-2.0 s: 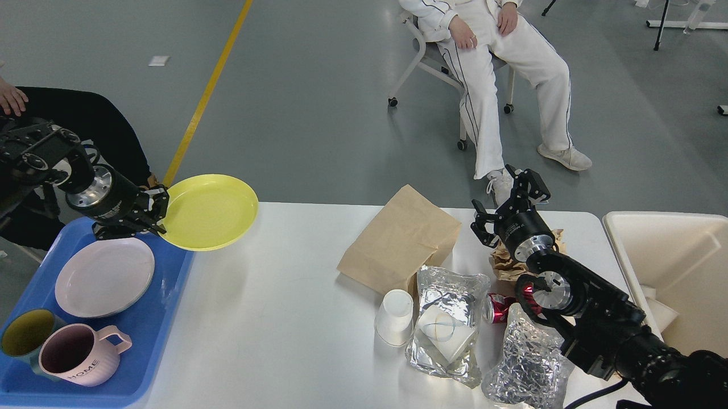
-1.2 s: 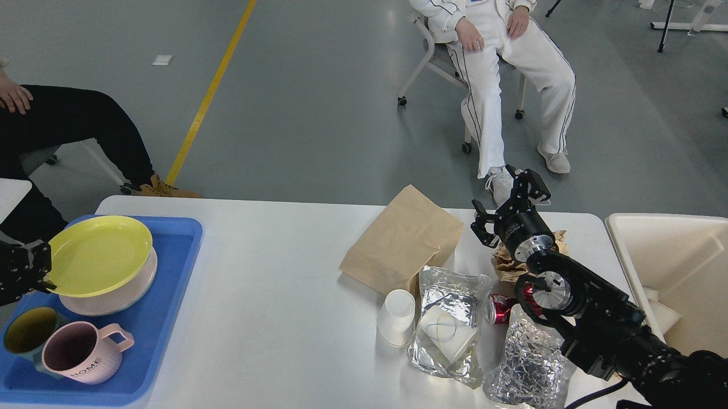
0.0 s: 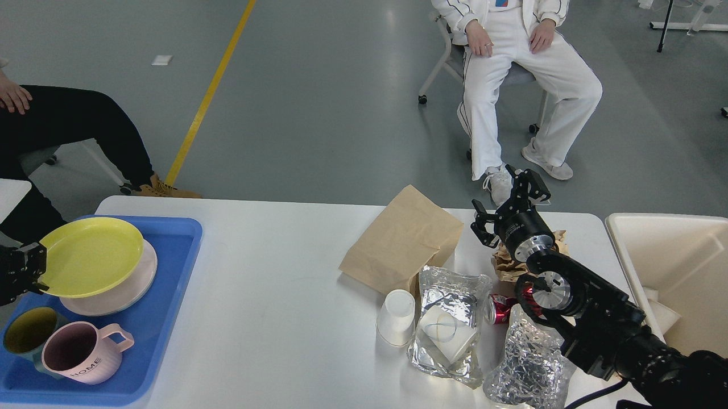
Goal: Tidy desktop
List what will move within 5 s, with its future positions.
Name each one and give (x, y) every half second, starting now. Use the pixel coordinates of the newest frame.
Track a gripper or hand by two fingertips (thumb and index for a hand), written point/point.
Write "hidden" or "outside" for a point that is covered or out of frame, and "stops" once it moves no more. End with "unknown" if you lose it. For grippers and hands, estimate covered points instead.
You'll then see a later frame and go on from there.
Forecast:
yellow plate: (90, 258) (97, 260) (104, 272) stops
robot's left gripper: (36, 289)/(35, 290) (41, 278)/(33, 285) (31, 260)/(6, 284) (11, 218)/outside (51, 191)/(55, 236) (15, 164)/(52, 202) outside/(34, 187) (23, 144)/(68, 179) (76, 141)/(120, 171) (104, 157)/(146, 184) (90, 172)/(131, 199)

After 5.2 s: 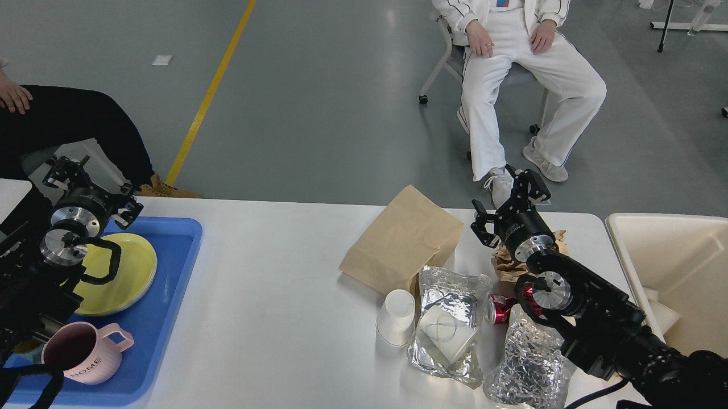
robot's left gripper: (88, 165)/(129, 192) (89, 155)/(130, 183) (93, 171)/(134, 197) (57, 160)/(107, 180) (12, 161)/(72, 172) (11, 162)/(72, 171) (11, 162)/(72, 171) (16, 162)/(75, 172) (53, 161)/(108, 174) (77, 161)/(130, 176) (77, 161)/(130, 177)
robot's right gripper: (503, 164)/(473, 197) (503, 164)/(473, 197) (503, 165)/(473, 197) (503, 165)/(473, 197) (503, 164)/(473, 197) (503, 164)/(473, 197) (503, 164)/(473, 197) (503, 164)/(473, 197) (506, 159)/(477, 192) (536, 143)/(502, 175) (535, 147)/(501, 179)

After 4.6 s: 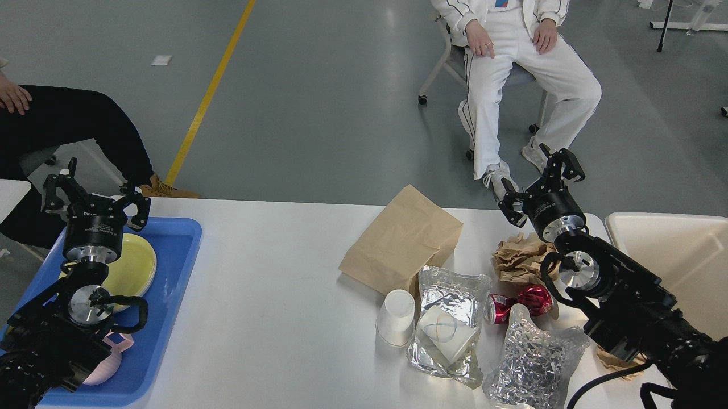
robot's right gripper: (537, 143)/(503, 175) (534, 148)/(501, 180) (539, 141)/(504, 173) (561, 125)/(524, 158) (521, 111)/(510, 154) (519, 188)/(546, 218) (497, 200)/(536, 223) (415, 211)/(459, 227) (415, 199)/(459, 215) (413, 232)/(449, 252) (405, 246)/(432, 264)

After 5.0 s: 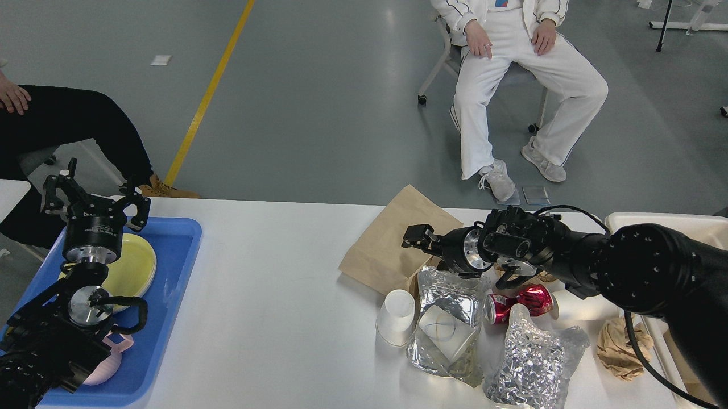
flat brown paper bag: (402, 244) (402, 244) (408, 221) (436, 162) (529, 102) (653, 234) (699, 331) (694, 381) stops
foil pouch with white contents: (448, 325) (459, 317) (469, 316) stops
crinkled silver bubble bag: (533, 361) (541, 362) (548, 365) stops
robot's right gripper: (404, 245)/(433, 264) (413, 258)/(413, 258) (416, 230)/(416, 230) (447, 159)/(447, 159) (562, 100)/(562, 100) (717, 221)/(717, 221) (721, 275)/outside (650, 237)/(693, 269) (557, 201)/(607, 218) (489, 241)/(540, 252) (486, 286)/(529, 299)

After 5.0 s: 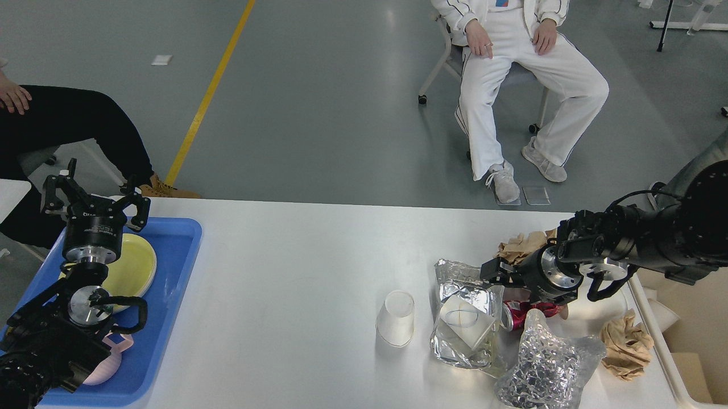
foil pouch with white contents: (469, 315) (469, 315) (465, 315) (457, 296) (473, 223) (508, 142) (646, 196) (702, 303) (678, 358) stops
hand (person in white) on the left: (491, 45)/(490, 58) (491, 45)/(490, 58) (491, 45)/(490, 58) (491, 45)/(490, 58) (493, 44)/(491, 56) (500, 34)/(498, 46) (498, 27)/(496, 38) (494, 23)/(493, 32) (490, 18)/(486, 25) (482, 13)/(473, 22) (477, 15)/(468, 24)
hand (person in white) on the right: (533, 42)/(537, 53) (533, 42)/(537, 53) (533, 42)/(537, 53) (533, 42)/(537, 53) (533, 42)/(537, 53) (533, 42)/(537, 53) (531, 42)/(535, 53) (530, 42)/(533, 52) (527, 41)/(530, 52) (518, 38)/(521, 50) (513, 36)/(516, 47)
hand (person in black): (31, 98)/(27, 109) (31, 98)/(27, 109) (31, 98)/(27, 109) (31, 98)/(27, 109) (31, 98)/(27, 109) (31, 98)/(27, 109) (31, 98)/(27, 109) (27, 97)/(24, 109) (27, 95)/(23, 106) (28, 89)/(28, 99) (23, 79)/(37, 89)
robot's right gripper: (486, 286)/(528, 299) (481, 286)/(514, 296) (480, 297)/(486, 299) (480, 297)/(480, 297) (496, 228)/(496, 228) (536, 137)/(536, 137) (665, 188)/(665, 188) outside outside (582, 130)/(625, 152) (457, 147)/(506, 158)

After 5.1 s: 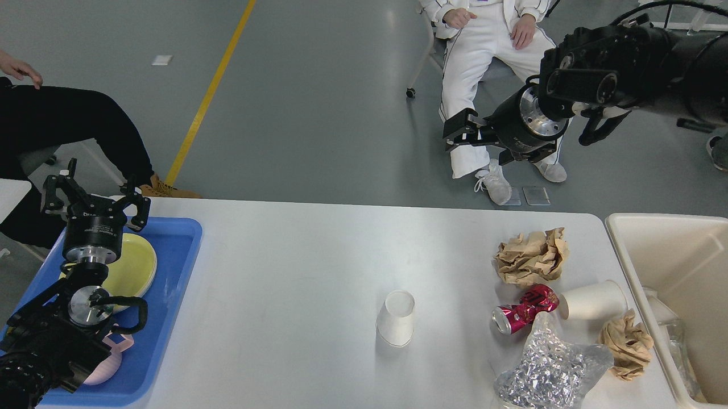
white paper cup: (396, 318) (396, 318) (396, 318) (396, 318) (395, 318) (393, 319) (390, 319) (385, 307) (402, 222) (495, 156) (655, 283)
hand (person in white) on the left: (475, 16)/(466, 24) (480, 19)/(472, 26) (483, 22)/(476, 27) (483, 22)/(476, 28) (498, 22)/(491, 30) (512, 25)/(504, 34) (514, 36)/(508, 43) (521, 53)/(515, 60) (524, 72)/(519, 79) (520, 81)/(516, 90) (519, 84)/(516, 94)
hand (person in white) on the right: (512, 35)/(515, 47) (516, 36)/(519, 47) (523, 37)/(528, 47) (528, 38)/(538, 47) (537, 38)/(548, 48) (545, 41)/(556, 50) (548, 49)/(559, 59) (557, 66)/(567, 76) (566, 81)/(577, 91) stops
hand (person in black): (22, 77)/(39, 86) (16, 84)/(37, 90) (15, 87)/(37, 91) stops
robot's right gripper: (449, 148)/(498, 159) (445, 210)/(497, 223) (406, 264)/(456, 279) (388, 301)/(432, 318) (375, 298)/(418, 314) (367, 303)/(409, 317) (367, 310)/(400, 320) (374, 309)/(390, 315) (381, 245)/(398, 252) (464, 91)/(481, 107) outside

